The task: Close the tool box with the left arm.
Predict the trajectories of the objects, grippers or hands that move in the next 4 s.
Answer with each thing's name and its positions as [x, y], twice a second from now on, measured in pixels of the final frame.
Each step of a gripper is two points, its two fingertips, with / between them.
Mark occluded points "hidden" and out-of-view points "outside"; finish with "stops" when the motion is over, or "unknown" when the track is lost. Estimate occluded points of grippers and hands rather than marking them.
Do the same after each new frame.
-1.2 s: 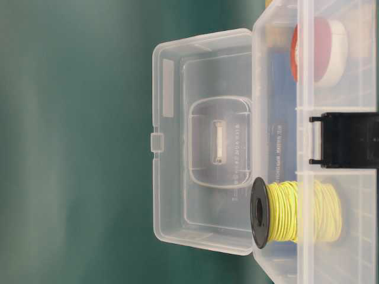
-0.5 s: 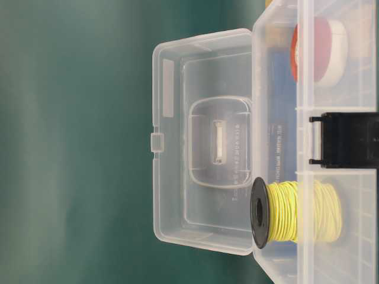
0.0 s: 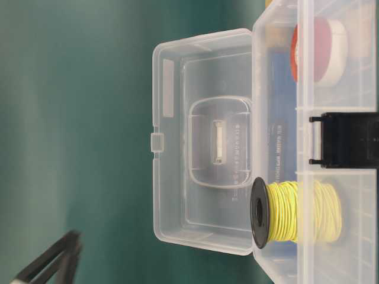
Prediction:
clear plastic tool box lid: [203, 142] [200, 142] [196, 142] [193, 142] [200, 141] [220, 141] [252, 141] stops
black robot gripper: [75, 233]/[79, 235] [96, 217]/[101, 221] [118, 202]/[122, 206] [139, 187]/[143, 191] [166, 217]/[169, 226] [157, 250]/[160, 260] [104, 276]/[109, 283] outside outside

